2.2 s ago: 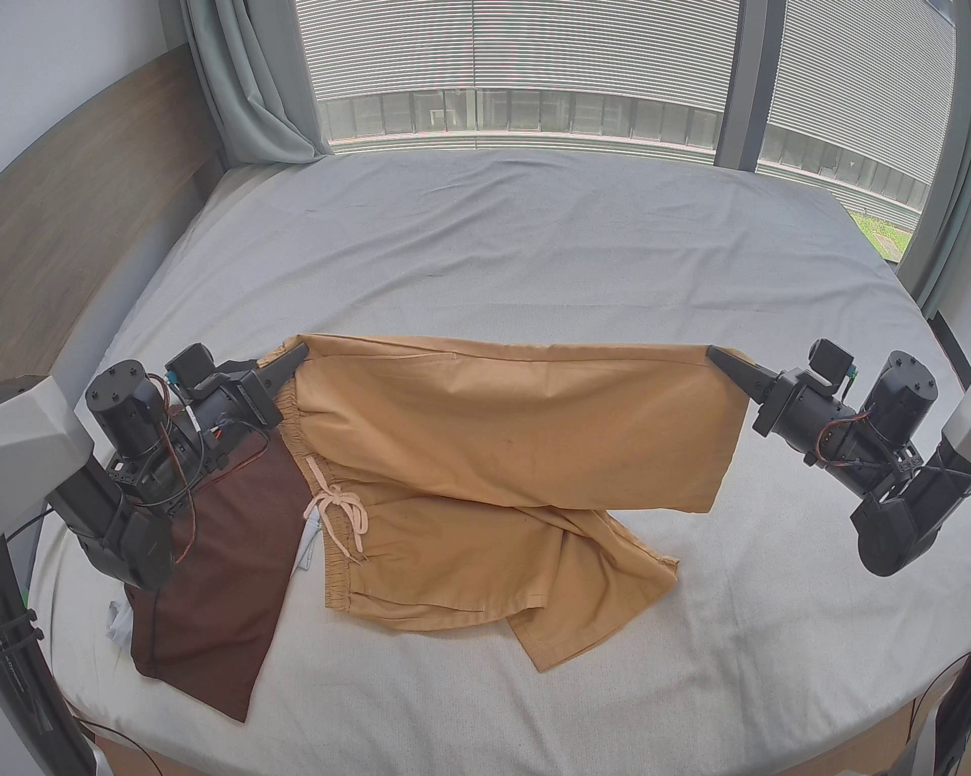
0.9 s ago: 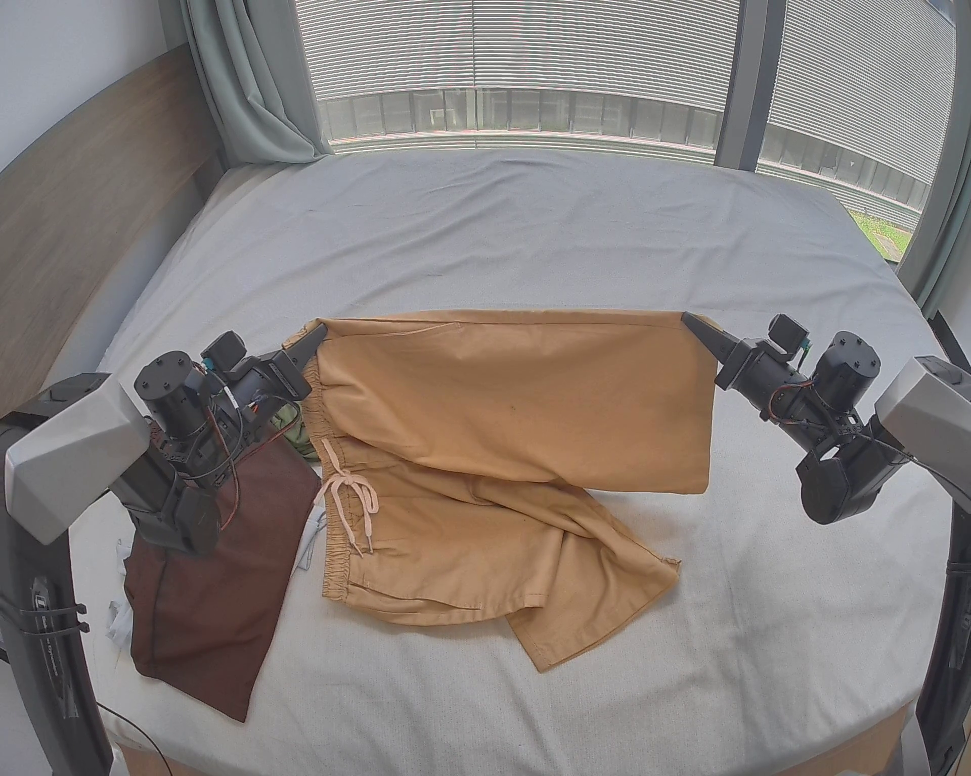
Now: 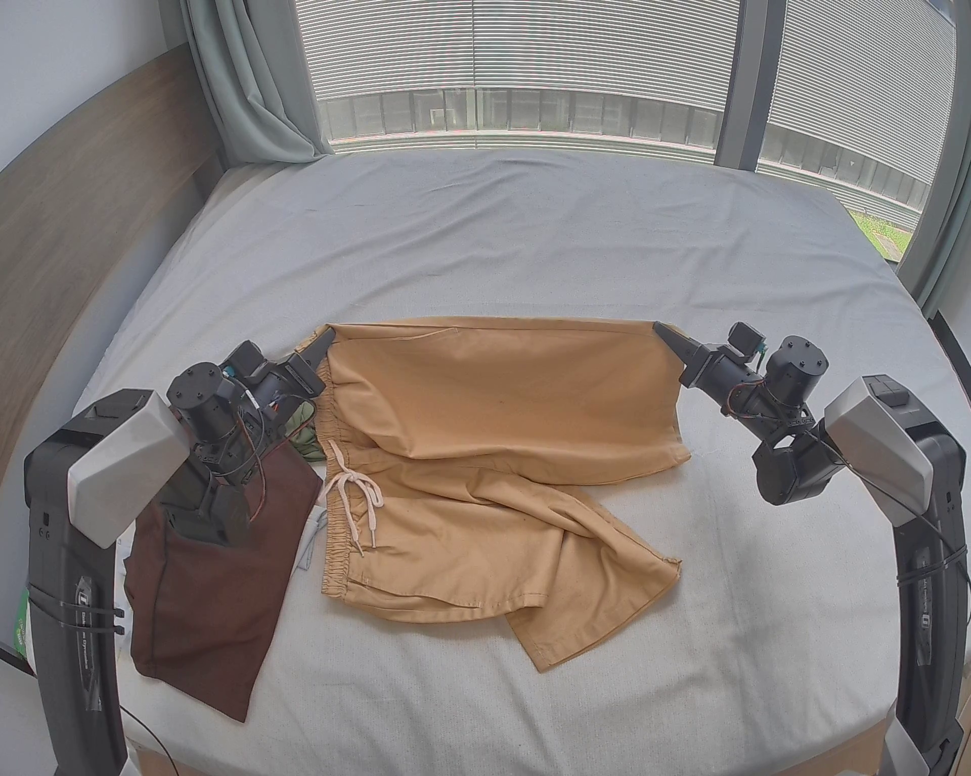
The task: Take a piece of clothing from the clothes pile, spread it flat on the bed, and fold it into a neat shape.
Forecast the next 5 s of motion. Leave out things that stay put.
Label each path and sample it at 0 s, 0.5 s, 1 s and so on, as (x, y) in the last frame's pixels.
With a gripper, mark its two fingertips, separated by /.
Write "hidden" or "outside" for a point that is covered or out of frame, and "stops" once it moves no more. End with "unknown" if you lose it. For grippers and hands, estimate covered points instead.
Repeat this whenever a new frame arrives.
tan drawstring shorts: (495, 470) (495, 474) (495, 479) (495, 485) stops
robot's left gripper: (329, 336)/(331, 335) (332, 346)/(334, 345) (322, 356)/(356, 337) (322, 381)/(355, 363) (312, 402)/(345, 384) (287, 426)/(321, 419) (277, 420)/(312, 414) (285, 449)/(322, 455) (288, 466)/(324, 480) (294, 488)/(330, 504) (296, 493)/(333, 509)
robot's right gripper: (658, 324)/(659, 324) (653, 326)/(654, 326) (634, 332)/(666, 332) (627, 357)/(661, 355) (638, 372)/(673, 370) (648, 409)/(683, 407) (649, 409)/(685, 406) (645, 434)/(681, 429) (646, 485)/(682, 479) (648, 518)/(687, 515) (649, 537)/(688, 534)

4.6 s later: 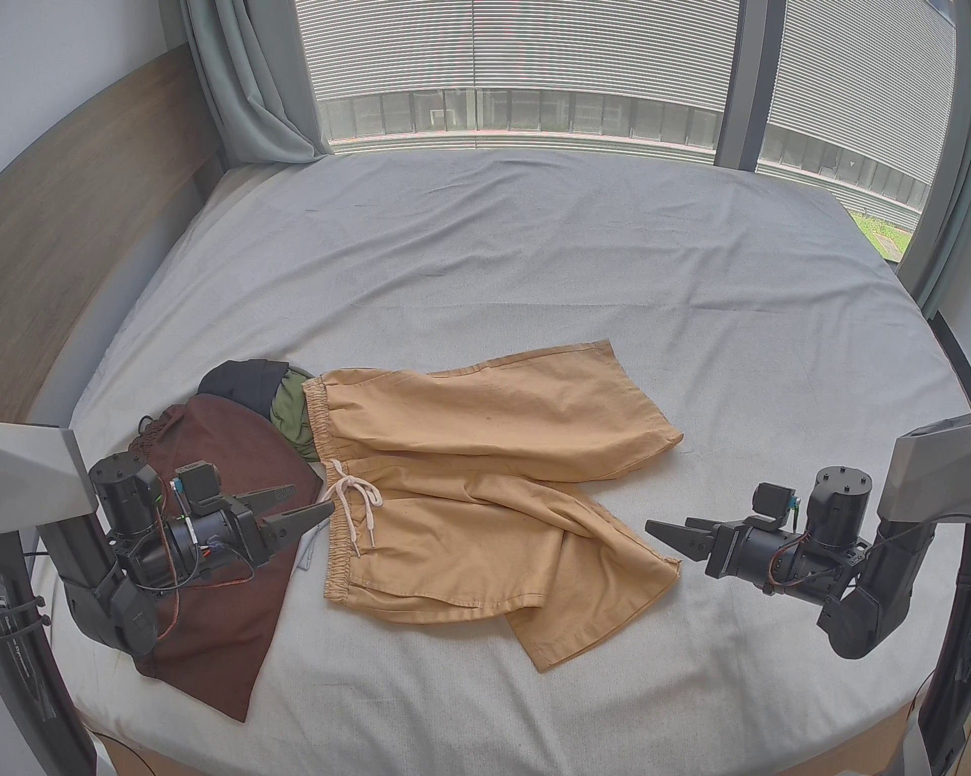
robot's right gripper: (649, 522)/(688, 519) (649, 540)/(688, 538) (648, 548)/(686, 550) (645, 558)/(683, 562) (645, 557)/(680, 573) (641, 540)/(673, 562) (658, 548)/(660, 549) (672, 507)/(673, 509) (673, 472)/(675, 473) (676, 451)/(677, 452) (670, 433)/(671, 434)

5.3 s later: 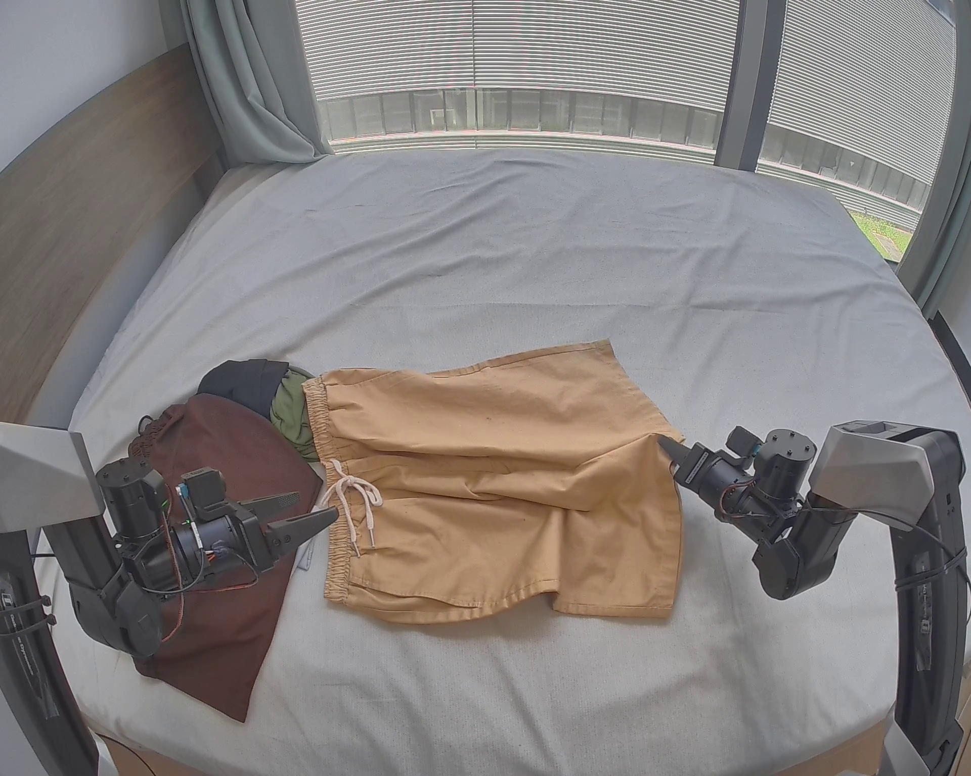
robot's left gripper: (299, 498)/(336, 514) (300, 498)/(336, 514) (300, 497)/(336, 514) (299, 498)/(336, 515) (299, 499)/(337, 517) (300, 500)/(337, 519) (300, 500)/(337, 518) (300, 499)/(337, 518) (300, 500)/(337, 518) (303, 507)/(340, 526) (309, 524)/(344, 542)
robot's right gripper: (661, 437)/(662, 438) (659, 435)/(666, 438) (660, 439)/(700, 445) (657, 468)/(699, 473) (658, 526)/(702, 528) (655, 575)/(700, 572) (638, 596)/(682, 594) (624, 606)/(666, 605) (647, 602)/(649, 602) stops

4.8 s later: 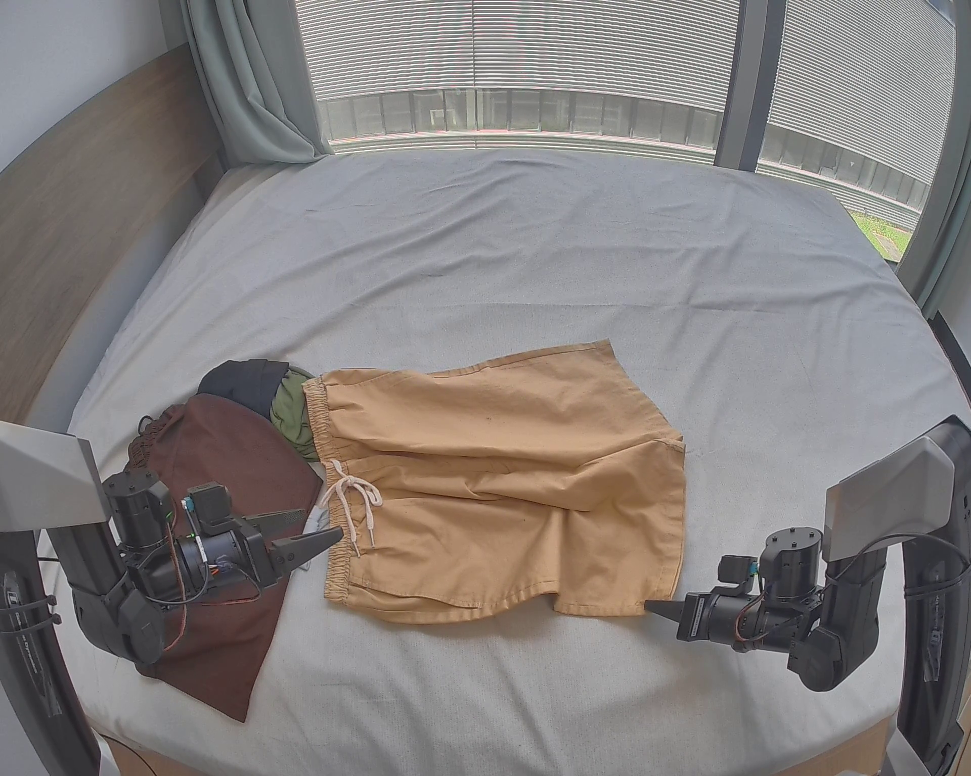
robot's left gripper: (305, 515)/(341, 533) (312, 536)/(348, 555) (314, 544)/(350, 562) (317, 552)/(353, 569) (322, 559)/(357, 576) (326, 566)/(362, 583) (323, 572)/(359, 586) (319, 573)/(355, 586) (320, 574)/(356, 588) (324, 578)/(362, 591) (342, 586)/(380, 594)

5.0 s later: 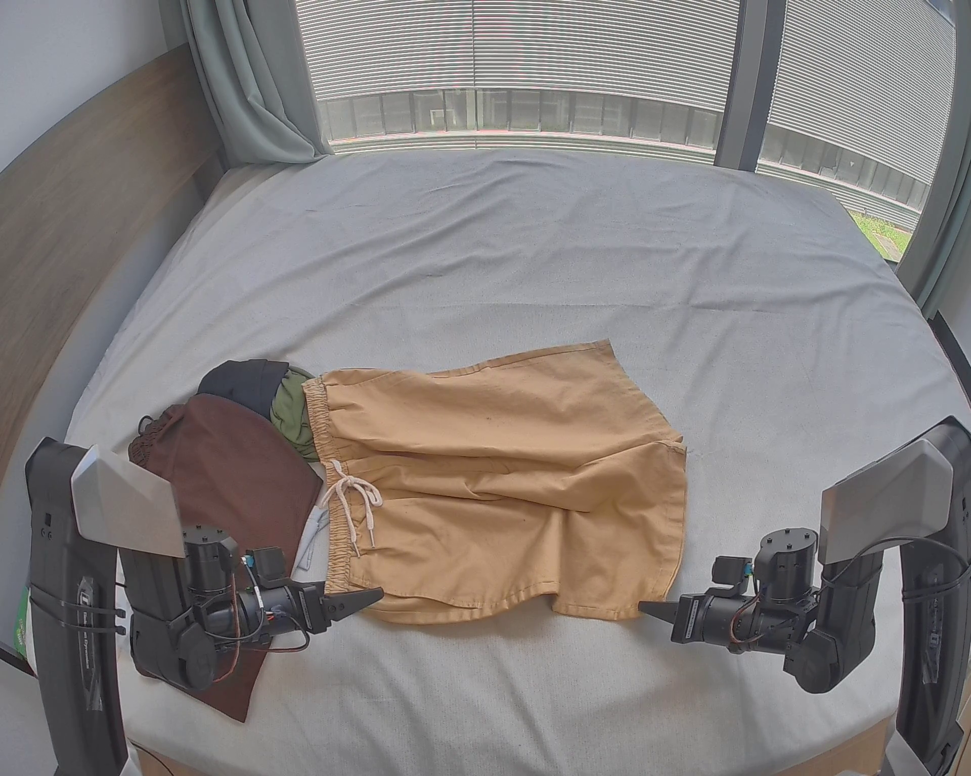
tan drawstring shorts: (502, 487) (504, 488) (505, 489) (506, 497) (508, 506) (508, 509) (508, 509) (507, 514) (506, 523) stops
robot's left gripper: (342, 586)/(380, 594) (356, 594)/(369, 596) (361, 597)/(364, 597) (353, 610)/(356, 611) (351, 621)/(354, 622) (332, 609)/(370, 623) (335, 610)/(363, 619) (342, 619)/(345, 620) (331, 642)/(334, 644) (326, 654)/(329, 656) (334, 632)/(337, 634)
robot's right gripper: (641, 603)/(643, 603) (641, 603)/(644, 603) (652, 609)/(654, 608) (680, 621)/(683, 620) (687, 632)/(690, 632) (686, 630)/(689, 629) (685, 628)/(687, 628) (687, 633)/(690, 632) (697, 652)/(699, 651) (698, 653)/(700, 652) (699, 626)/(702, 624)

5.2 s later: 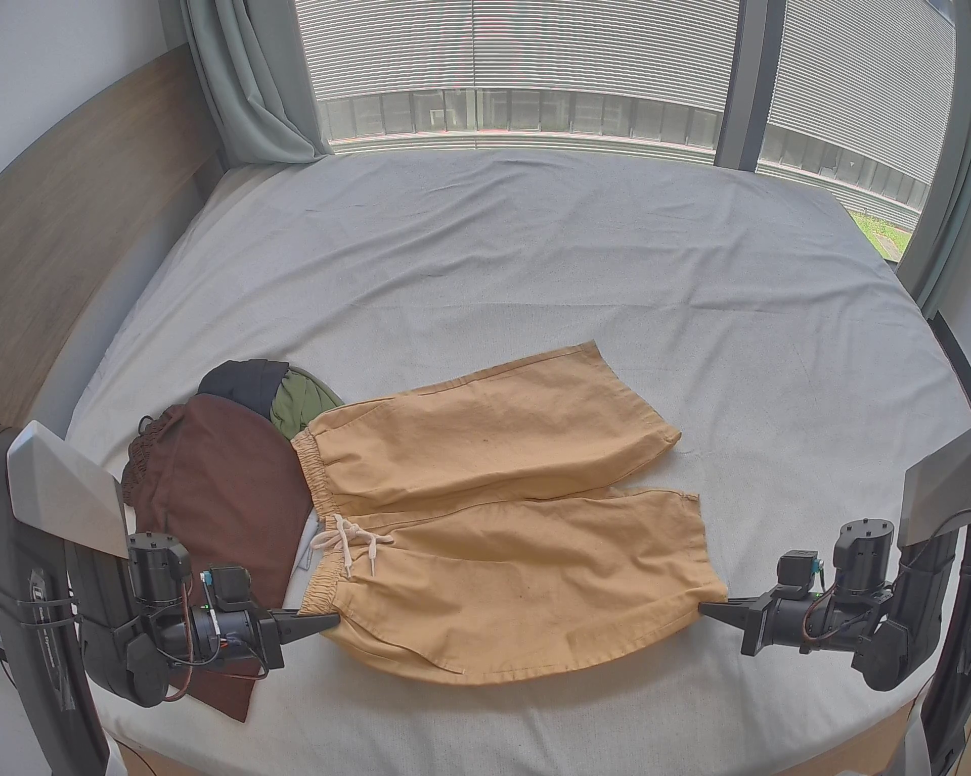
tan drawstring shorts: (505, 521) (505, 513) (504, 505) (501, 491) (496, 475) (497, 465) (500, 456) (504, 450) (508, 443) (510, 436) (511, 432)
robot's left gripper: (335, 618)/(337, 620) (335, 581)/(337, 583) (332, 568)/(334, 569) (329, 551)/(331, 552) (324, 535)/(327, 535) (321, 523)/(323, 524) (315, 511)/(317, 512) (309, 496)/(312, 496) (307, 474)/(310, 473) (309, 457)/(312, 456) (310, 450)/(313, 449)
robot's right gripper: (701, 605)/(703, 604) (703, 572)/(705, 571) (710, 558)/(712, 556) (714, 532)/(716, 531) (718, 483)/(720, 482) (715, 448)/(717, 447) (706, 418)/(708, 417) (696, 390)/(698, 390) (682, 335)/(684, 335) (664, 313)/(666, 313) (645, 304)/(648, 304)

